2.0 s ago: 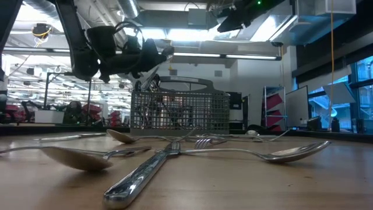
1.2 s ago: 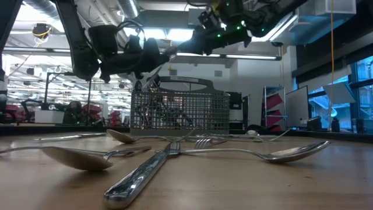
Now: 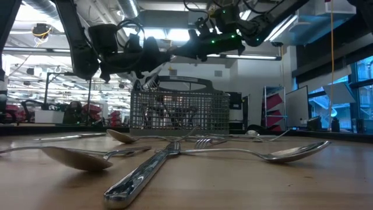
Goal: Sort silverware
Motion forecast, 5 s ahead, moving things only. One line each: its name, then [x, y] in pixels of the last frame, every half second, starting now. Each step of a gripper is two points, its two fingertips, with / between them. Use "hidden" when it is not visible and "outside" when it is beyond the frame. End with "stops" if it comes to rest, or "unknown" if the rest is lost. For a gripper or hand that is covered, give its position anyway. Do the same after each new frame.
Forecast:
silver spoon: [159, 69] [152, 61] [156, 71] [156, 77] [155, 80] [154, 85] [152, 91] [150, 97] stops
robot's left gripper: [168, 57]/[170, 55] [164, 45]/[165, 42] [165, 47]/[166, 44] [168, 62]/[170, 56] [159, 36]/[158, 28] [161, 46]/[161, 38] [158, 33]/[156, 23] [144, 23]/[141, 12] [161, 42]/[158, 32] [155, 101]/[153, 98] [153, 124]/[150, 124]
robot's right gripper: [173, 52]/[173, 52] [171, 45]/[171, 46] [172, 49]/[172, 49] [173, 55]/[173, 55] [167, 56]/[167, 56] [161, 62]/[162, 61] [164, 48]/[167, 48] [193, 15]/[195, 17] outside [228, 8]/[228, 10] [236, 20]/[235, 23]

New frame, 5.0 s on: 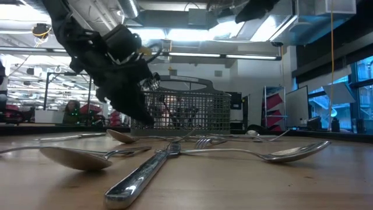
silver fork: [167, 136] [167, 136] [165, 136] [164, 128] [169, 92] [174, 57] [171, 59] [170, 63] [172, 69] [173, 75] [164, 101]
robot's left gripper: [153, 124]/[150, 124] [149, 138]/[146, 139] [148, 141]/[147, 141] [155, 129]/[155, 129] [175, 84]/[175, 83] [178, 52]/[179, 52] [173, 57]/[173, 57] [168, 61]/[169, 61] [175, 72]/[176, 71] [174, 76]/[176, 75] [174, 74]/[177, 72]
robot's right gripper: [236, 20]/[235, 23] [238, 23]/[237, 25] [238, 23]/[237, 25] [238, 23]/[237, 25] [235, 27]/[234, 29] [215, 39]/[215, 41] [186, 56]/[188, 56] [178, 46]/[181, 46] [177, 48]/[179, 48] [176, 56]/[179, 56] [177, 58]/[179, 57]

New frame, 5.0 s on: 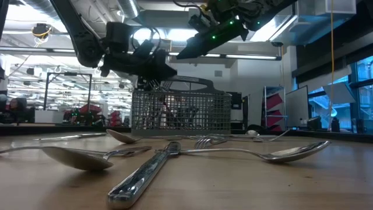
silver spoon: [138, 138] [138, 138] [138, 138] [138, 138] [138, 138] [138, 138] [138, 138] [137, 138] [132, 130] [126, 93] [124, 57]
robot's left gripper: [174, 74]/[177, 72] [175, 50]/[177, 46] [183, 29]/[179, 18] [154, 95]/[157, 82] [159, 123]/[165, 116] [152, 121]/[154, 120] [145, 135]/[149, 133] [143, 141]/[148, 140] [141, 139]/[142, 139] [126, 91]/[126, 91] [125, 43]/[125, 43]
robot's right gripper: [177, 58]/[179, 57] [179, 55]/[182, 54] [202, 36]/[204, 36] [224, 20]/[225, 20] [228, 22]/[228, 23] [229, 24]/[230, 25] [229, 24]/[230, 25] [230, 25]/[230, 25] [230, 25]/[230, 25] [229, 25]/[231, 26] [232, 27]/[232, 28]

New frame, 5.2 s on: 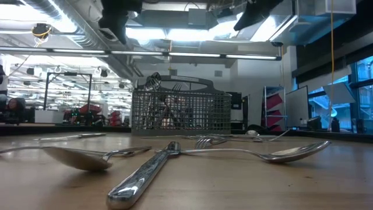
silver spoon: [122, 43] [131, 58] [138, 76] [139, 86] [140, 94] [142, 98] [144, 102] stops
robot's left gripper: [125, 43]/[125, 43] [131, 55]/[130, 56] [135, 69]/[134, 69] [140, 74]/[135, 75] [136, 60]/[134, 63] [138, 54]/[140, 54] [132, 44]/[136, 43] [126, 24]/[132, 20] [115, 7]/[120, 1] outside outside
robot's right gripper: [234, 30]/[235, 31] [235, 31]/[235, 32] [235, 31]/[235, 32] [236, 32]/[236, 33] [234, 23]/[232, 26] [228, 39]/[223, 44] [227, 57]/[217, 59] [217, 102]/[206, 102] [217, 140]/[206, 139] [211, 145]/[208, 145] [211, 144]/[210, 144]

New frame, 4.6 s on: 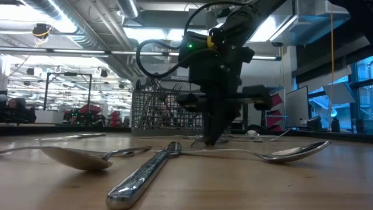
silver fork: [208, 142] [209, 140] [208, 122] [177, 72] [160, 45] [163, 60] [164, 83] [165, 98] [166, 102] stops
robot's right gripper: [211, 145]/[210, 145] [211, 142]/[211, 142] [206, 120]/[206, 120] [163, 54]/[163, 54] [154, 33]/[154, 33] [156, 49]/[156, 49] [159, 71]/[159, 71] [162, 78]/[163, 79] [166, 66]/[166, 67] [185, 37]/[184, 39] [209, 20]/[208, 23]

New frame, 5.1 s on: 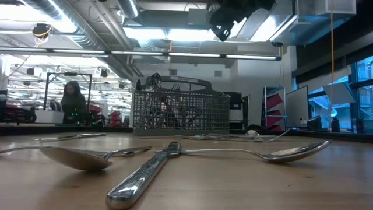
large silver spoon: [92, 157] [92, 157] [92, 157] [94, 157] [100, 158] [107, 139] [114, 90] [121, 42] [129, 38] [135, 41] [136, 52]
robot's left gripper: outside [100, 30]/[115, 17] [119, 123]/[137, 117] [122, 136]/[140, 132] [108, 153]/[127, 151] [106, 163]/[109, 163] [111, 129]/[112, 129] [133, 47]/[134, 46] [142, 24]/[142, 24] [133, 38]/[133, 38] [130, 50]/[130, 50]
robot's right gripper: [212, 17]/[211, 21] [226, 3]/[223, 7] outside outside outside outside outside outside outside outside outside

